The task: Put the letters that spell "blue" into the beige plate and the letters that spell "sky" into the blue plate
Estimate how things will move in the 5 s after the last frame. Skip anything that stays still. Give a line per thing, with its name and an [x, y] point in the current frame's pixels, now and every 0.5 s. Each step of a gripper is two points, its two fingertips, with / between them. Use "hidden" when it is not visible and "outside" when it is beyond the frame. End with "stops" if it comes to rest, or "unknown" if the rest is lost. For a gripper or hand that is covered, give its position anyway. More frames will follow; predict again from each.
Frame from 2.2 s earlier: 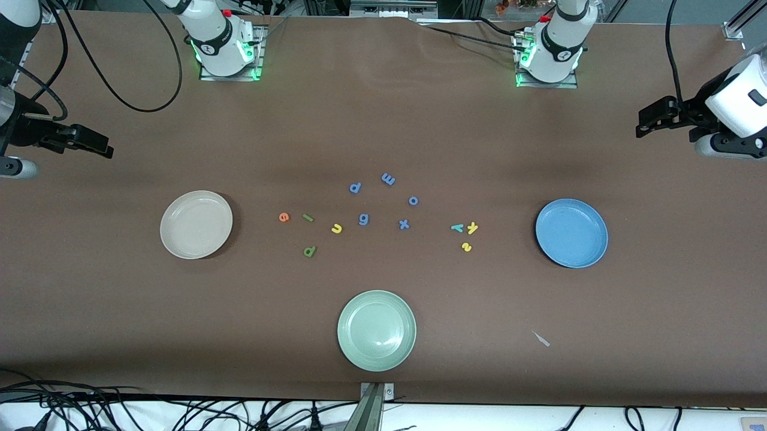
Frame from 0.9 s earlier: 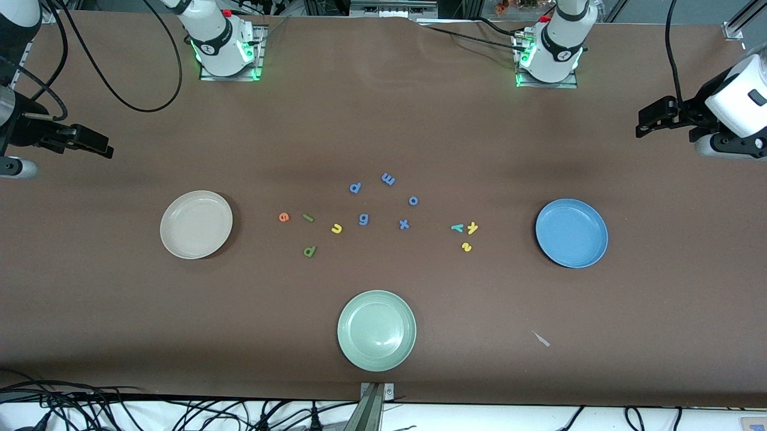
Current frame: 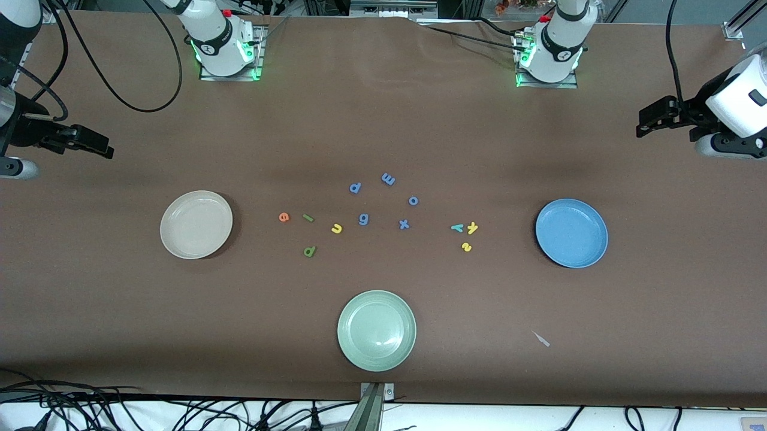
robot's left gripper: [640, 131]/[688, 135] [639, 131]/[688, 135] [637, 131]/[686, 135] [636, 131]/[685, 135] [636, 131]/[685, 135] [636, 131]/[685, 135] [633, 130]/[682, 135] [607, 143]/[650, 150] [534, 188]/[570, 196] [516, 184]/[551, 194] [497, 204]/[530, 213]
robot's right gripper: [67, 150]/[110, 155] [98, 161]/[141, 162] [187, 213]/[224, 208] [240, 227]/[273, 223] [264, 217]/[295, 212] [267, 212]/[298, 208] [267, 214]/[294, 210] [270, 218]/[294, 214] [274, 220]/[292, 217] [279, 220]/[288, 218] [262, 223]/[271, 222]

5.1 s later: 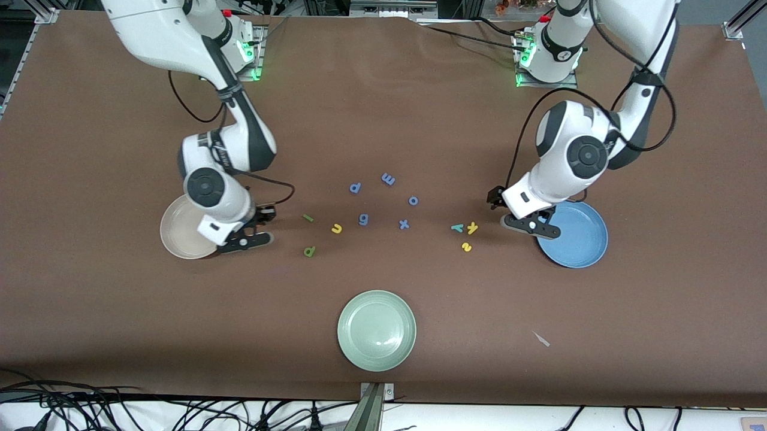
yellow letter k: [472, 227] hidden hidden hidden hidden hidden hidden hidden [573, 225] stops
robot's left gripper: [493, 206]/[525, 214] [471, 211]/[500, 220] [460, 216]/[487, 224] [463, 222]/[481, 228] [464, 223]/[479, 228] [467, 225]/[475, 228] [470, 229]/[478, 232] [526, 227]/[535, 229] [568, 215]/[581, 220] [545, 213]/[571, 225] [470, 213]/[496, 220]
robot's right gripper: [250, 225]/[259, 223] [194, 223]/[204, 221] [193, 224]/[222, 225] [249, 228]/[278, 239] [283, 237]/[309, 254] [294, 241]/[318, 257] [305, 246]/[313, 252] [305, 246]/[312, 250] [254, 237]/[263, 238] [203, 223]/[212, 223] [198, 220]/[222, 217]

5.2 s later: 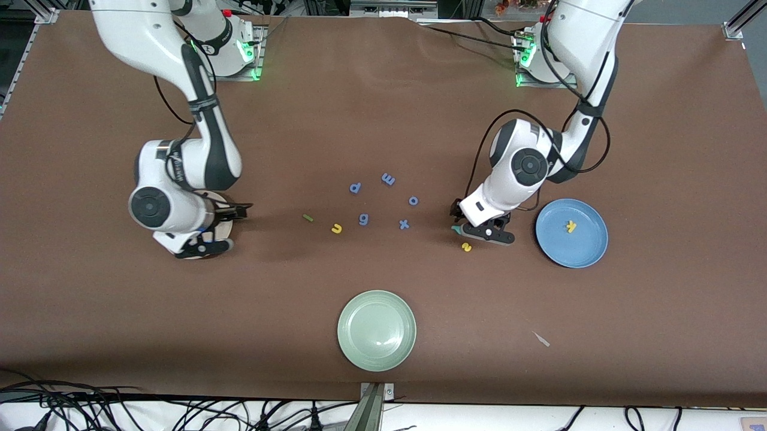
green letter l: [308, 218] hidden hidden hidden hidden hidden hidden hidden hidden [206, 221] hidden
teal letter y: [458, 229] hidden hidden hidden [535, 237] [553, 232] hidden hidden hidden [556, 232] [556, 232]
robot's left gripper: [458, 218]/[484, 224] [446, 227]/[471, 233] [446, 226]/[465, 231] [449, 229]/[461, 231] [511, 236]/[524, 240] [555, 225]/[568, 232] [527, 221]/[551, 234] [465, 227]/[491, 238] [458, 241]/[481, 252] [449, 239]/[470, 250] [455, 243]/[471, 252]
robot's right gripper: [206, 221]/[237, 216] [257, 219]/[289, 208] [274, 224]/[301, 206] [287, 229]/[312, 211] [296, 226]/[315, 210] [300, 224]/[312, 215] [306, 220]/[308, 219] [269, 219]/[271, 217] [212, 217]/[215, 216] [200, 221]/[218, 217] [247, 219]/[279, 222]

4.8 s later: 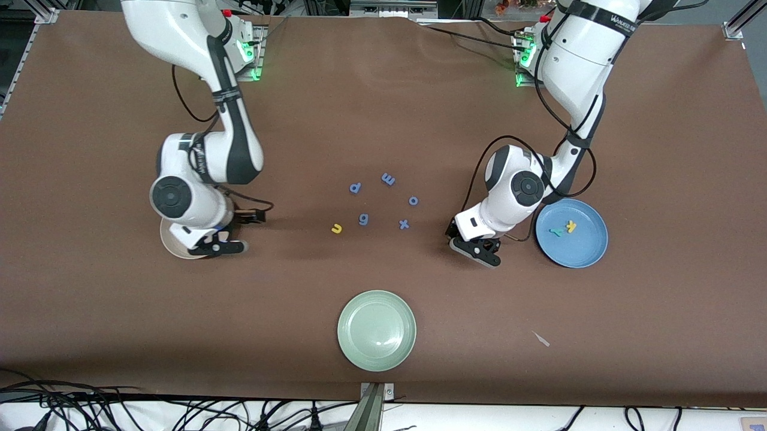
robot's left gripper: [451, 241]/[470, 251] [455, 243]/[471, 252] [457, 244]/[472, 252] [458, 245]/[469, 251] [464, 248]/[474, 253] [515, 253]/[524, 257] [570, 226]/[579, 231] [574, 223]/[586, 229] [570, 220]/[591, 231] [581, 202]/[612, 218] [596, 139]/[634, 158]
robot's right gripper: [223, 222]/[256, 220] [276, 218]/[306, 225] [310, 221]/[336, 236] [324, 220]/[349, 236] [329, 224]/[345, 234] [333, 228]/[341, 232] [288, 224]/[297, 227] [222, 215]/[232, 216] [205, 209]/[214, 209] [198, 210]/[228, 208] [212, 206]/[245, 207]

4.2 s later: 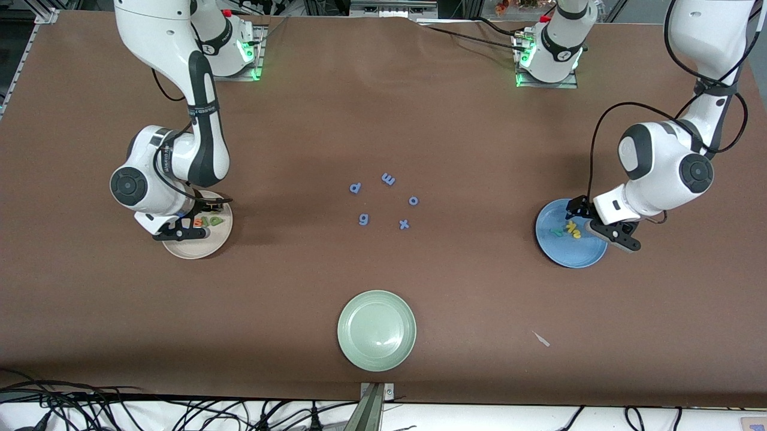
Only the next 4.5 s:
robot's left gripper: [569, 217]/[596, 231] [586, 187]/[619, 205] [621, 117]/[664, 136] [648, 100]/[696, 109] [641, 118]/[689, 123] stops
robot's right gripper: [201, 209]/[217, 209] [201, 209]/[234, 209] [214, 205]/[247, 206] [196, 202]/[230, 200] [169, 191]/[206, 185] [124, 166]/[167, 160] [73, 145]/[122, 142] [56, 146]/[104, 146] [54, 152]/[102, 152] [53, 157]/[101, 157]

